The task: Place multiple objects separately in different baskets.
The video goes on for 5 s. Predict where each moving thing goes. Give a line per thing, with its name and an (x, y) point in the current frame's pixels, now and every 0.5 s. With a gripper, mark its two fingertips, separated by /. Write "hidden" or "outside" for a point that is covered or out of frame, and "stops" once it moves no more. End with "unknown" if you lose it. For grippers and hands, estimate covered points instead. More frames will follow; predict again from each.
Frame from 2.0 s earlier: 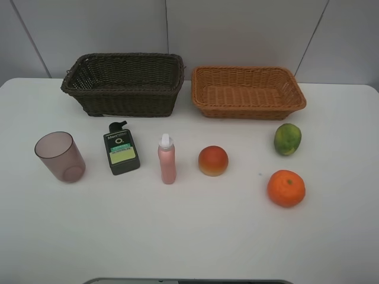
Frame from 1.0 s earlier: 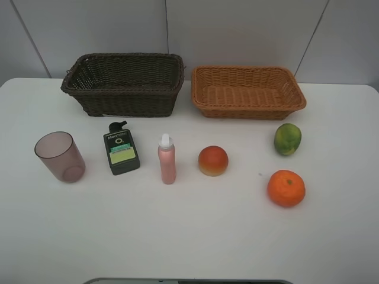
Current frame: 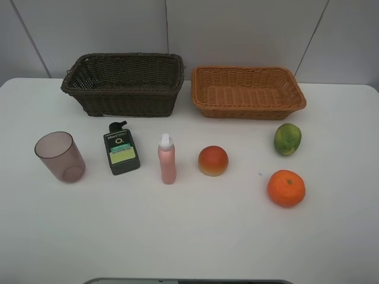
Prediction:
black robot gripper: outside outside outside outside (338, 89)/(378, 93) (308, 119)/(354, 124) (287, 118)/(328, 122) (273, 124)/(311, 128) (269, 135)/(305, 138) (268, 142)/(303, 144) (271, 143)/(303, 144)

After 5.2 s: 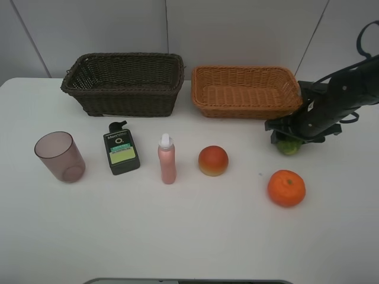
green mango: (289, 140) (295, 133) (292, 114) (274, 91) (257, 76) (241, 81) (230, 88) (233, 90) (245, 93) hidden hidden
black robot gripper: (272, 143)/(303, 144) (276, 137)/(309, 136) (271, 122)/(307, 114) (255, 99)/(288, 90) (242, 84)/(269, 77) (227, 85)/(252, 82) (216, 92)/(240, 88) (217, 93)/(252, 87) (230, 98)/(269, 86) (214, 138)/(239, 125) (210, 167)/(230, 156)

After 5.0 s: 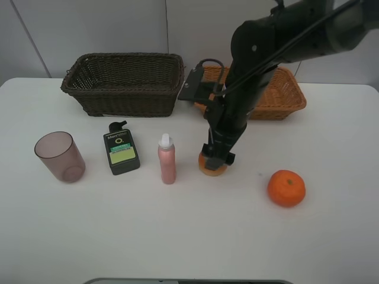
round red-orange bun: (213, 160) (213, 160) (214, 160) (215, 158) (215, 157) (215, 157) (210, 119) (221, 78) (226, 83) (221, 86) (215, 84)
black robot gripper: (210, 169)/(229, 159) (212, 173)/(228, 162) (211, 178)/(226, 166) (212, 177)/(224, 162) (213, 176)/(224, 161) (214, 176)/(224, 161) (197, 130)/(224, 114) (205, 86)/(236, 78) (211, 87)/(240, 83) (207, 90)/(235, 88) (206, 88)/(237, 85)

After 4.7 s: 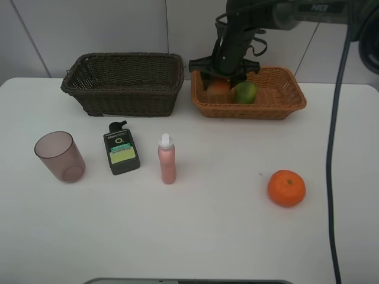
round red-orange bun: (219, 85) (212, 82) (209, 81) stops
orange: (286, 188) (286, 188) (286, 188) (286, 188) (286, 188) (286, 188) (286, 188) (286, 189) (285, 189) (285, 184) (283, 158)
black robot gripper: (205, 90)/(232, 88) (208, 86)/(241, 83) (221, 100)/(260, 97) (246, 135)/(288, 132) (265, 164)/(310, 162) (265, 172)/(310, 174) (264, 181)/(309, 185) (264, 186)/(306, 189) (265, 187)/(305, 189) (265, 183)/(304, 185) (264, 159)/(303, 157)

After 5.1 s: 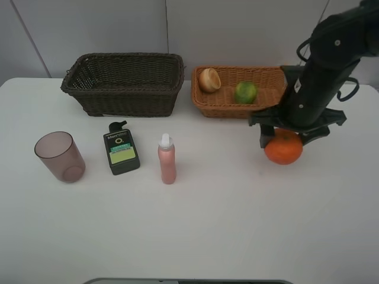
orange: (283, 146) (284, 96) (272, 83) (275, 88) (269, 94) stops
black robot gripper: (263, 148)/(303, 145) (266, 96)/(303, 94) (256, 83)/(288, 81) (260, 87)/(290, 86) (259, 82)/(293, 82) (241, 78)/(280, 74) (191, 111)/(237, 103) (154, 130)/(206, 125) (135, 146)/(187, 144) (142, 152)/(189, 147) (146, 155)/(189, 151)

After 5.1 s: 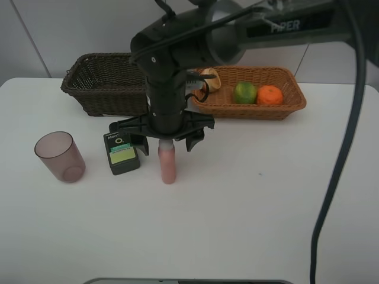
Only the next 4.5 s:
pink bottle with white cap: (167, 160) (167, 160) (168, 160) (167, 159) (164, 146) (154, 84) (153, 63) (152, 56) (154, 67) (156, 78)
black robot gripper: (147, 156)/(189, 151) (147, 160)/(187, 156) (159, 162)/(176, 160) (158, 161)/(176, 159) (155, 147)/(174, 144) (145, 83)/(166, 76) (144, 61)/(163, 57) (144, 54)/(161, 51) (144, 64)/(162, 62) (144, 74)/(162, 72)

